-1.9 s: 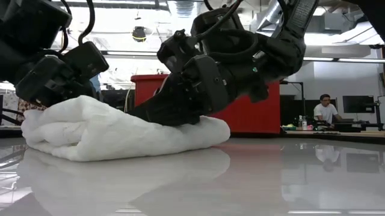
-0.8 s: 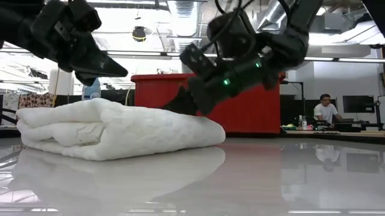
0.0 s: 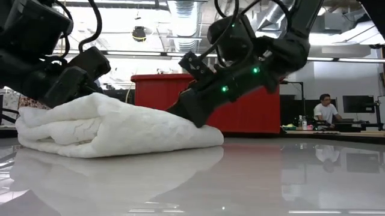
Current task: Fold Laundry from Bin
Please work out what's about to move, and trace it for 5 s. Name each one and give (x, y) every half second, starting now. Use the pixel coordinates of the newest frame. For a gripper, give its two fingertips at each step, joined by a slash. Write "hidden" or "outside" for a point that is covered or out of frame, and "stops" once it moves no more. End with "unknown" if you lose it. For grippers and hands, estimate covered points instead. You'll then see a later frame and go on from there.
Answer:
folded white towel: (113, 127) (113, 128) (111, 129) (109, 126) (107, 125) (106, 128) (106, 130) (105, 132) (103, 133) stops
robot's left gripper: (126, 139)/(126, 139) (130, 124)/(130, 124) (136, 72)/(136, 72) (129, 135)/(129, 135) (125, 143)/(125, 143) (132, 119)/(132, 119) (130, 57)/(130, 57) (121, 82)/(121, 82) (121, 78)/(121, 78) (109, 80)/(109, 80) (109, 117)/(109, 117)
robot's right gripper: (156, 120)/(161, 117) (174, 101)/(178, 97) (181, 102)/(183, 99) (179, 142)/(182, 139) (187, 138)/(191, 134) (185, 74)/(188, 74) (133, 32)/(135, 38) (75, 138)/(82, 137) (75, 168)/(82, 165) stops

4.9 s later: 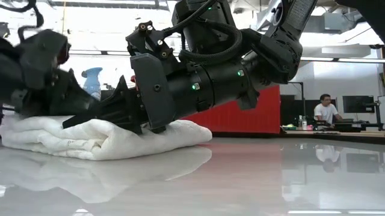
folded white towel: (104, 136) (105, 136) (105, 136) (104, 135) (103, 136) (101, 134) (101, 133) (100, 133) (100, 133) (100, 133) (94, 133)
robot's left gripper: (112, 108)/(112, 108) (104, 131)/(104, 131) (103, 133)/(103, 133) (104, 131)/(104, 131) (106, 129)/(106, 129) (113, 87)/(113, 87) (112, 33)/(112, 33) (109, 57)/(109, 57) (112, 42)/(112, 42) outside outside
robot's right gripper: (77, 169)/(84, 166) (78, 174)/(85, 170) (71, 114)/(77, 114) (77, 118)/(82, 117) (95, 177)/(99, 173) (99, 189)/(103, 184) (85, 140)/(90, 139) (106, 68)/(110, 68) (131, 83)/(135, 84) (133, 72)/(136, 74) (118, 120)/(122, 120)

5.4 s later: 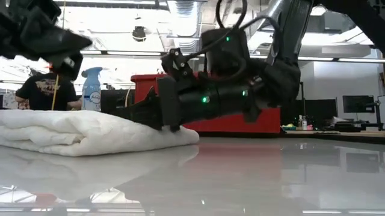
folded white towel: (88, 133) (88, 133) (88, 133) (86, 131) (76, 128) (66, 128) (66, 128) (73, 128) (77, 128) stops
robot's left gripper: (89, 36)/(89, 36) (105, 41)/(105, 41) (127, 82)/(127, 82) (127, 139)/(127, 139) (95, 138)/(95, 138) (111, 94)/(111, 94) (81, 113)/(81, 113) (59, 134)/(59, 134) (89, 114)/(89, 114) (120, 54)/(120, 54) (151, 42)/(152, 42)
robot's right gripper: (111, 118)/(116, 120) (141, 16)/(144, 21) outside outside outside outside outside outside outside (256, 29)/(261, 28) (245, 63)/(248, 60)

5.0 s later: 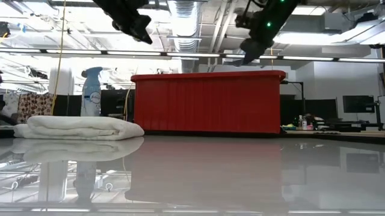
robot's left gripper: (151, 42)/(152, 42) (157, 54)/(158, 55) (166, 81)/(166, 81) (171, 76)/(171, 76) (162, 34)/(162, 33) (154, 25)/(154, 25) (151, 41)/(152, 41) (154, 48)/(155, 47) (155, 48)/(158, 46) (151, 51)/(155, 49) (150, 52)/(154, 50)
robot's right gripper: (245, 63)/(248, 60) (234, 54)/(238, 52) (238, 71)/(241, 68) (238, 65)/(241, 61) (229, 39)/(234, 38) (220, 62)/(224, 61) (210, 101)/(212, 99) (218, 112)/(223, 111) (222, 127)/(226, 127) (224, 125)/(224, 125) (218, 50)/(218, 50)

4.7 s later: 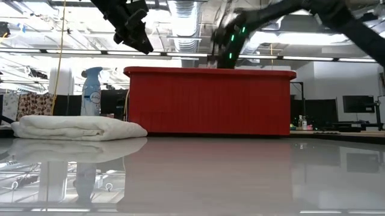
robot's left gripper: (149, 53)/(153, 51) (151, 51)/(154, 49) (153, 46)/(157, 45) (158, 36)/(164, 32) (158, 15)/(164, 10) (155, 24)/(162, 19) (153, 28)/(160, 24) (152, 30)/(159, 26) (151, 33)/(158, 29) (149, 33)/(156, 30) (146, 38)/(153, 35)
robot's right gripper: (219, 92)/(219, 92) (219, 38)/(220, 37) (216, 38)/(218, 39) (199, 42)/(201, 42) (179, 58)/(182, 58) (182, 96)/(188, 97) (189, 100)/(200, 104) (191, 127)/(202, 130) (202, 133)/(203, 133) (198, 87)/(199, 87) (200, 7)/(201, 8)

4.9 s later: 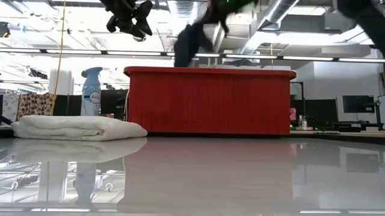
navy blue garment: (189, 50) (219, 7) (220, 49) (222, 91) (223, 133) (222, 133) (220, 133) (220, 133) (227, 130) (223, 98) (220, 101)
robot's left gripper: (145, 37)/(152, 35) (148, 41)/(154, 36) (160, 52)/(164, 46) (161, 38)/(161, 29) (163, 25)/(161, 11) outside outside outside outside outside outside
robot's right gripper: (198, 27)/(199, 28) outside outside (237, 7)/(242, 21) (291, 62)/(285, 72) (276, 144)/(271, 142) (262, 114)/(256, 116) (260, 117)/(255, 117) (268, 145)/(267, 145) (230, 38)/(230, 38) (224, 32)/(224, 33)

